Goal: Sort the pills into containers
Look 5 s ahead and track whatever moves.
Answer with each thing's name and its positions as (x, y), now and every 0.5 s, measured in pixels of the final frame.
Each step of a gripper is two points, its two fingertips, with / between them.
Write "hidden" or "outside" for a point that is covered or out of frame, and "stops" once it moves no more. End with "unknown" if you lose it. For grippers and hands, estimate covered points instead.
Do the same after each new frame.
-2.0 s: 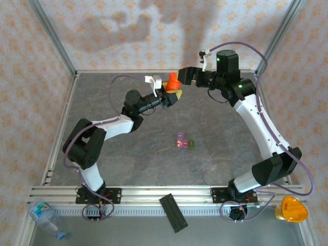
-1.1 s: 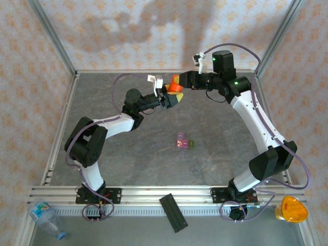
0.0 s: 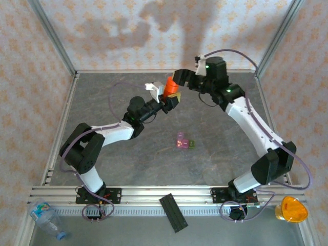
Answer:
robot's left gripper: (173, 88)/(179, 93) (180, 85)/(182, 91) (182, 88)/(183, 93) (181, 86)/(183, 91) (178, 85)/(181, 90) (170, 87)/(177, 91) (178, 87)/(181, 91) (179, 87)/(182, 92) (180, 87)/(182, 92) (179, 87)/(182, 92) (176, 87)/(180, 91)
robot's right gripper: (173, 76)/(184, 79) (174, 77)/(184, 76) (174, 80)/(182, 79) (176, 78)/(181, 77) (173, 77)/(178, 78) (169, 79)/(177, 81) (175, 74)/(185, 75) (172, 78)/(179, 78) stops

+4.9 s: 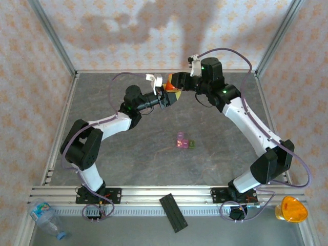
orange pill bottle: (170, 86) (170, 86) (181, 88) (206, 98) (215, 110) (219, 116) (219, 117) (219, 117) hidden (219, 117) (219, 117)
robot's left gripper: (177, 87)/(180, 91) (173, 87)/(178, 94) (166, 86)/(175, 95) (152, 85)/(166, 92) (140, 86)/(157, 91) (137, 87)/(155, 91) (135, 89)/(153, 92) (138, 90)/(156, 94) (147, 96)/(163, 101) (166, 107)/(166, 107) (173, 118)/(173, 118)
robot's right gripper: (170, 78)/(177, 79) (169, 79)/(175, 80) (184, 77)/(190, 78) (209, 90)/(216, 92) (219, 101)/(226, 104) (222, 107)/(228, 111) (220, 108)/(230, 115) (213, 92)/(225, 100) (198, 116)/(211, 119) (195, 140)/(207, 142) (192, 141)/(203, 143)

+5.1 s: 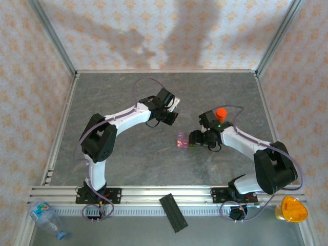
robot's left gripper: (173, 119)/(173, 119) (178, 123)/(178, 123) (180, 126)/(180, 126) (180, 130)/(180, 130) (181, 131)/(181, 131) (182, 134)/(182, 134) (181, 136)/(181, 136) (181, 141)/(181, 141) (180, 144)/(180, 144) stops

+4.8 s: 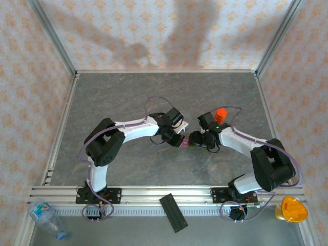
orange pill bottle: (219, 117) (219, 117) (219, 117) (219, 117) (219, 117) (219, 117) (219, 117) (219, 117) (219, 117) (216, 116) (213, 114)
robot's left gripper: (180, 144)/(180, 144) (180, 145)/(180, 145) (181, 145)/(181, 145) (181, 143)/(181, 143) (181, 142)/(181, 142) (176, 131)/(180, 134) (154, 101)/(172, 108) (108, 88)/(130, 89) (92, 112)/(112, 111) (100, 119)/(118, 118) (99, 113)/(116, 112)
robot's right gripper: (192, 142)/(203, 144) (192, 142)/(203, 144) (192, 141)/(203, 143) (192, 141)/(203, 142) (192, 140)/(203, 142) (192, 140)/(203, 141) (190, 114)/(203, 116) (231, 79)/(249, 90) (248, 100)/(265, 113) (236, 118)/(252, 127) (223, 112)/(240, 117)

